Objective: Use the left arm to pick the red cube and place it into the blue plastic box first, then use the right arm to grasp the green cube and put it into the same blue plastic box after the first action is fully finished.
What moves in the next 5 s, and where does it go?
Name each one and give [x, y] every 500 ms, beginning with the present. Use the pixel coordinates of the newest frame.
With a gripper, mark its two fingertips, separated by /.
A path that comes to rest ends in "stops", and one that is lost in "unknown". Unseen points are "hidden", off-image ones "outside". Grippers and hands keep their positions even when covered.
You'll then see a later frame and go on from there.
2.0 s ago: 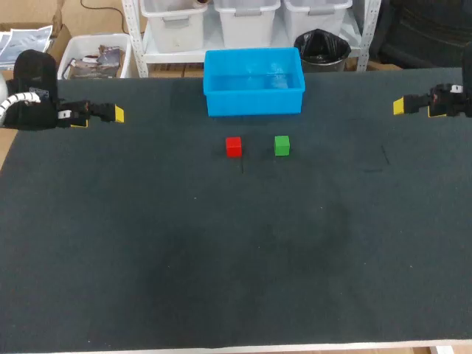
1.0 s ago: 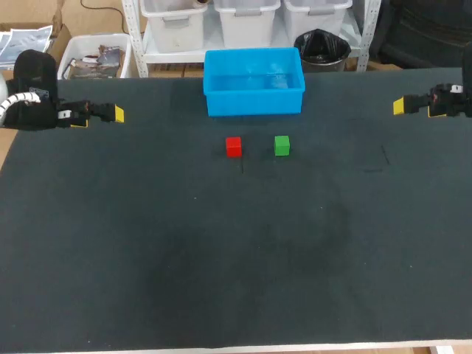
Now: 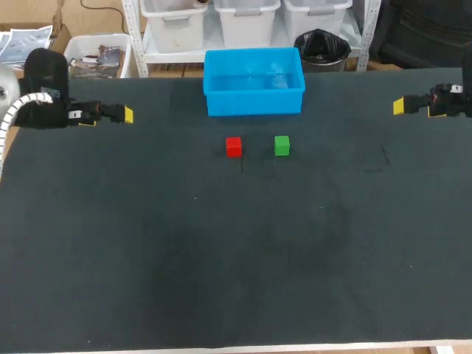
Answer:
left gripper: [133, 116]/[96, 122] [180, 115]/[140, 121] [212, 114]/[168, 118] [234, 111]/[185, 114] [238, 111]/[190, 114] [244, 109]/[196, 113] [250, 105]/[203, 108] [249, 107]/[202, 110] [254, 122]/[207, 125] [255, 135]/[210, 138] [254, 145]/[210, 148]

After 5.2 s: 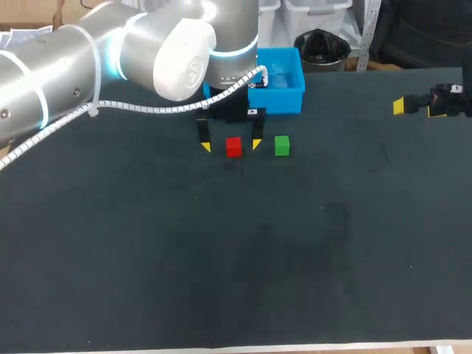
red cube: [234, 147] [234, 147] [234, 147] [231, 146] [228, 128] [227, 105] [225, 85] [228, 54] [232, 37] [239, 50] [248, 69]
left gripper: [253, 149]/[210, 152] [251, 153]/[209, 156] [246, 153]/[215, 155] [240, 153]/[220, 154] [237, 134]/[220, 135] [236, 111]/[219, 113] [235, 91]/[218, 95] [239, 60]/[222, 64] [243, 40]/[227, 47] [244, 38]/[223, 51] [245, 40]/[218, 58]

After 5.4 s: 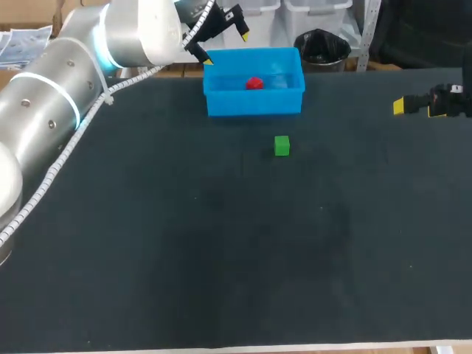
left gripper: [246, 41]/[213, 64] [238, 44]/[204, 66] [231, 47]/[194, 68] [223, 49]/[185, 69] [220, 58]/[181, 72] [217, 66]/[178, 75] [205, 83]/[172, 78] [188, 105]/[166, 87] [177, 121]/[165, 103] [180, 121]/[170, 104] [184, 126]/[173, 105]

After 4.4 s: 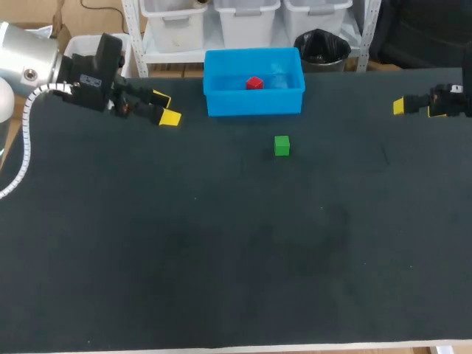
left gripper: [179, 120]/[169, 103] [183, 125]/[173, 105] [187, 131]/[176, 107] [190, 136]/[178, 109] stops
right gripper: [394, 108]/[429, 112] [394, 108]/[429, 112] [394, 108]/[429, 112] [394, 108]/[429, 112] [394, 111]/[429, 114] [373, 110]/[410, 111] [335, 99]/[377, 96] [307, 91]/[351, 86] [291, 89]/[337, 83] [286, 89]/[333, 85] [281, 90]/[328, 87]

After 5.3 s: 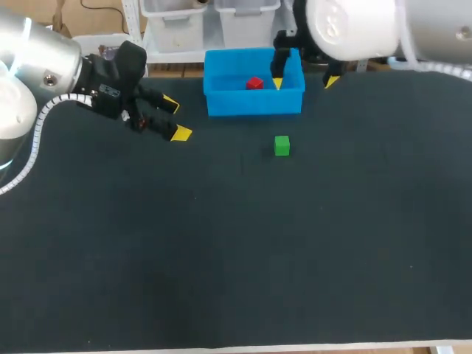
green cube: [282, 145] [282, 145] [282, 145] [282, 145] [282, 145] [282, 145] [282, 145] [281, 146] [281, 146] [288, 137] [291, 93]
right gripper: [278, 90]/[325, 88] [272, 102]/[318, 99] [265, 113]/[312, 109] [261, 124]/[306, 119] [262, 134]/[306, 129] [263, 143]/[307, 140] [265, 148]/[302, 145] [267, 151]/[297, 148] [269, 154]/[291, 152] [279, 145]/[297, 143] [282, 101]/[300, 99]

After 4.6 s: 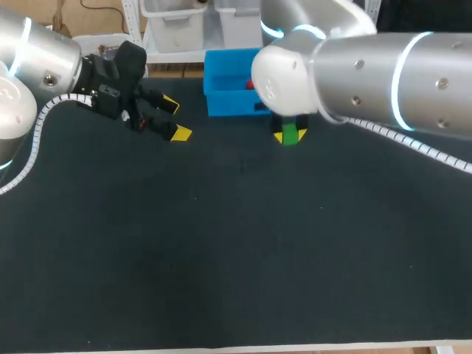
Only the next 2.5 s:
green cube: [290, 134] [291, 83] [297, 40] [304, 19] [298, 19] [294, 30]
right gripper: [282, 143]/[299, 141] [283, 91]/[300, 89] [288, 47]/[305, 45] [293, 25]/[310, 24] [287, 22]/[303, 23] [283, 33]/[299, 35]

